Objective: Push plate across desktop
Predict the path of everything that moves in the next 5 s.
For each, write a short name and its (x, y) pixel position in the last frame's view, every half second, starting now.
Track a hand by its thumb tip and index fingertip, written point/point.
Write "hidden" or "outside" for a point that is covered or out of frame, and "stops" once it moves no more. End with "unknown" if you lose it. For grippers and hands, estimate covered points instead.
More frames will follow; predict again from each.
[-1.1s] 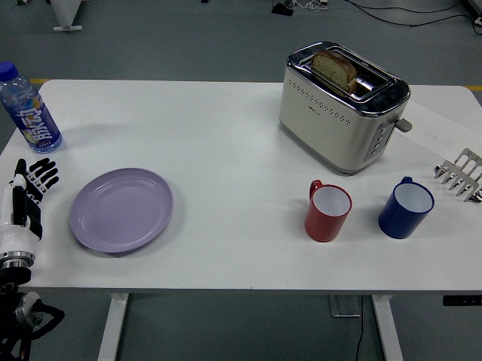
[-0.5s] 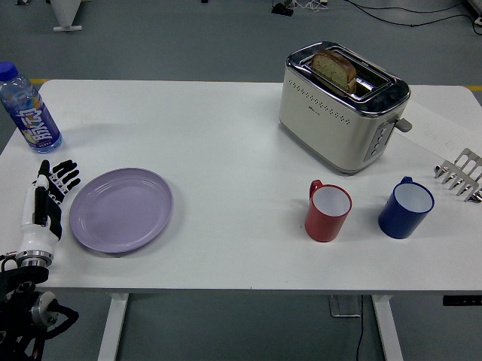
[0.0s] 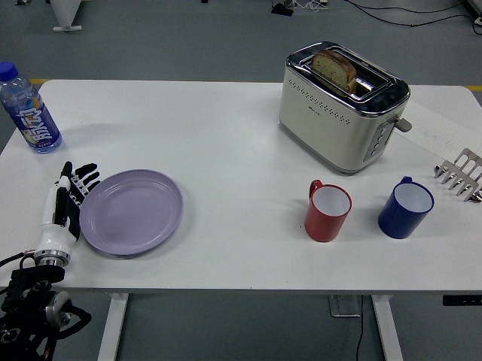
purple plate: (131, 212) (149, 213) (161, 214) (179, 218) (198, 222) (214, 226) (223, 228) (230, 229) (234, 230) stops
black and white robot hand: (69, 162)/(95, 165) (89, 161)/(115, 164) (102, 162)/(128, 165) (122, 165)/(148, 168) (142, 164)/(169, 169) (161, 166)/(188, 172) (171, 168)/(198, 174) (178, 171)/(205, 177) (178, 172)/(206, 177) (143, 156)/(170, 161) (85, 131)/(113, 136)

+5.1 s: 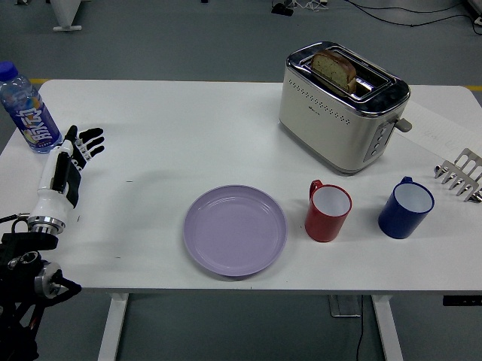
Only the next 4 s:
black and white robot hand: (74, 126)/(102, 131) (28, 127)/(57, 133) (7, 130)/(37, 135) (5, 135)/(35, 139) (6, 136)/(36, 140) (4, 136)/(34, 140) stops

